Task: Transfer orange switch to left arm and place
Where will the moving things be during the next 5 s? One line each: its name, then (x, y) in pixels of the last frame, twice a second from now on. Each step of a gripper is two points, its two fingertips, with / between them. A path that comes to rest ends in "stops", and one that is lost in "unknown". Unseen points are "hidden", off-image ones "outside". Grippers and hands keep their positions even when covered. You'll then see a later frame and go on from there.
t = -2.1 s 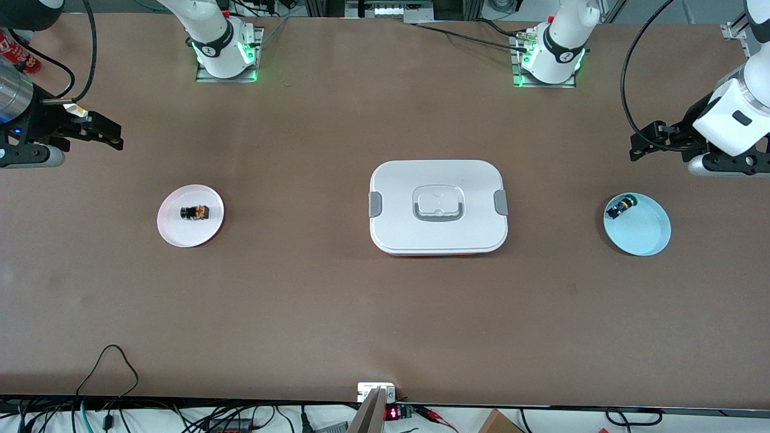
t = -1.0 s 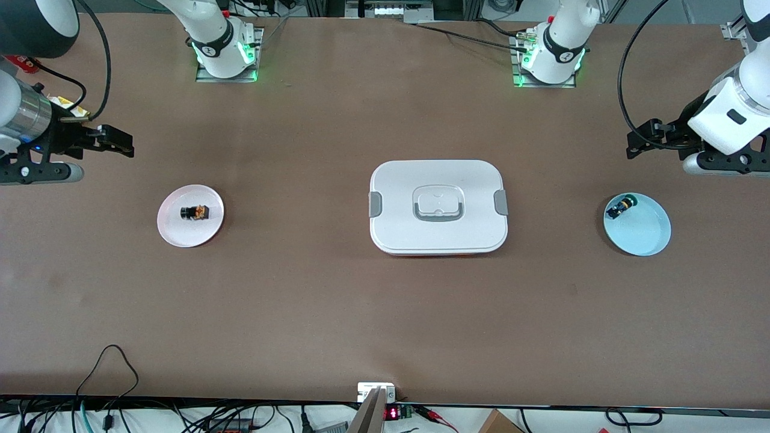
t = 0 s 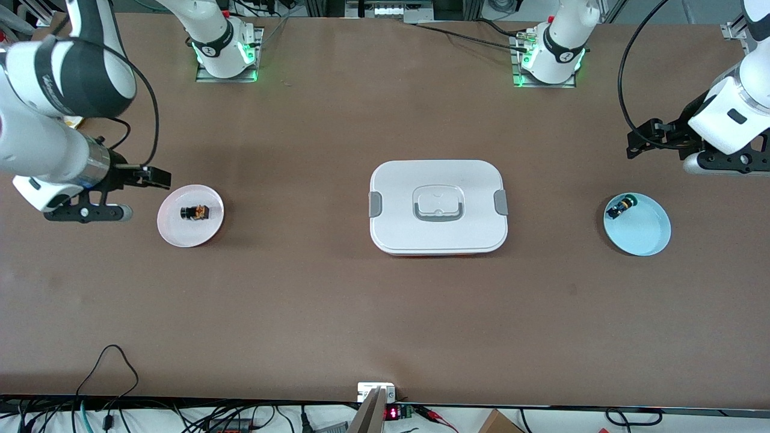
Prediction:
orange and black switch: (195, 213) (195, 213) (195, 213) (195, 213) (195, 213) (196, 212) (197, 211) (196, 212) (194, 216) (217, 206) (257, 187)
robot's right gripper: (124, 185)/(166, 186) (141, 200)/(178, 203) (165, 208)/(198, 210) (170, 216)/(202, 217) (174, 216)/(205, 216) (180, 214)/(211, 212) (179, 213)/(202, 211) (180, 216)/(204, 212) (174, 227)/(200, 215) (208, 222)/(226, 196) (255, 205)/(258, 174)

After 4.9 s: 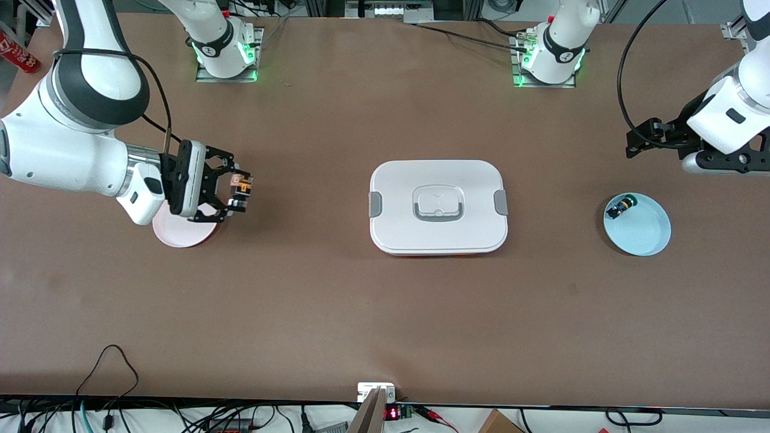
orange and black switch: (241, 192) (302, 171) (345, 155) (384, 148) (422, 146) (433, 144) stops
robot's left gripper: (629, 154)/(676, 155) (617, 137)/(661, 141) (580, 128)/(613, 134) (545, 118)/(568, 126) (512, 103)/(525, 117) (489, 140)/(489, 156) (453, 132)/(451, 149) (437, 118)/(438, 135) (436, 127)/(436, 139) stops
robot's right gripper: (242, 209)/(247, 178) (308, 189)/(307, 156) (356, 168)/(352, 134) (403, 162)/(402, 127) (434, 163)/(434, 128) (443, 162)/(444, 126) (446, 159)/(447, 123) (446, 160)/(447, 124) (445, 161)/(446, 125) (444, 162)/(445, 126) (439, 172)/(443, 123)

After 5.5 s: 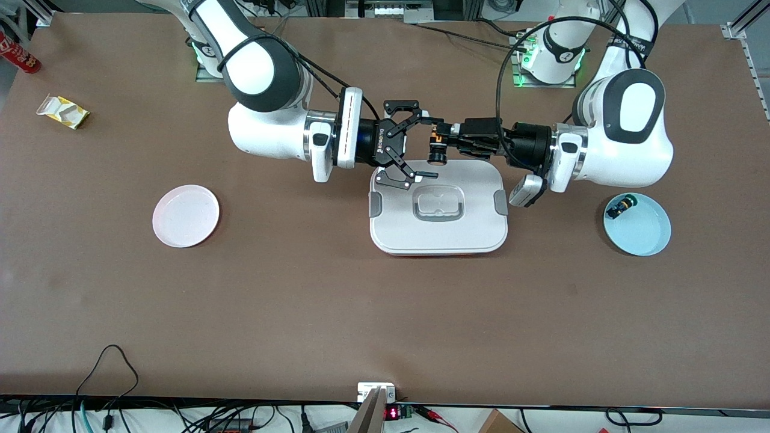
orange and black switch: (438, 144) (460, 150) (489, 155) (511, 158) hidden hidden hidden hidden hidden (639, 238) (639, 238)
robot's left gripper: (438, 130)/(438, 138) (459, 138)/(458, 146) (488, 140)/(493, 149) (524, 144)/(533, 154) (575, 153)/(586, 165) (609, 183)/(619, 195) (643, 216)/(649, 229) (647, 230)/(651, 243) (646, 229)/(649, 243) (646, 228)/(650, 244) (648, 214)/(654, 246)
robot's right gripper: (438, 173)/(443, 124) (436, 175)/(442, 125) (414, 186)/(419, 137) (355, 202)/(356, 154) (289, 204)/(286, 158) (274, 199)/(279, 162) (241, 195)/(263, 177) (172, 165)/(210, 166) (95, 173)/(141, 172) (80, 175)/(125, 174) (76, 155)/(122, 153)

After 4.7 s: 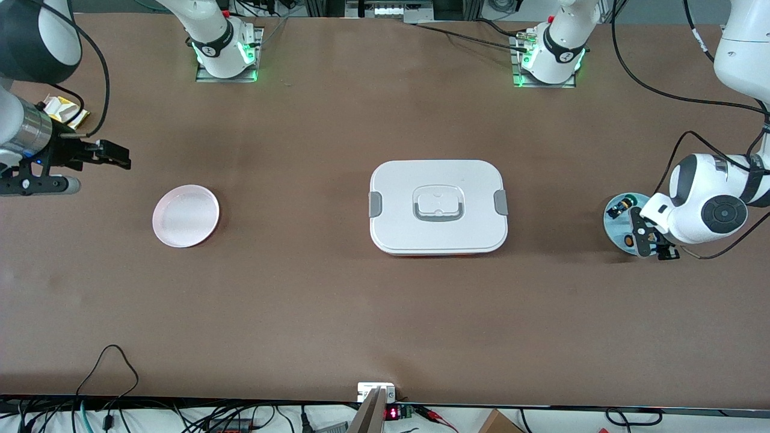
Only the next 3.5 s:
robot's left gripper: (648, 222)/(654, 248) (649, 202)/(656, 237) (626, 172)/(649, 203) (595, 150)/(636, 169) (614, 178)/(657, 188) (610, 167)/(656, 168) (614, 157)/(659, 156) unknown
robot's right gripper: (83, 166)/(127, 165) (72, 152)/(118, 151) (70, 153)/(118, 150) (74, 145)/(121, 143) (75, 138)/(122, 138) (75, 137)/(123, 136) (76, 132)/(124, 131) unknown

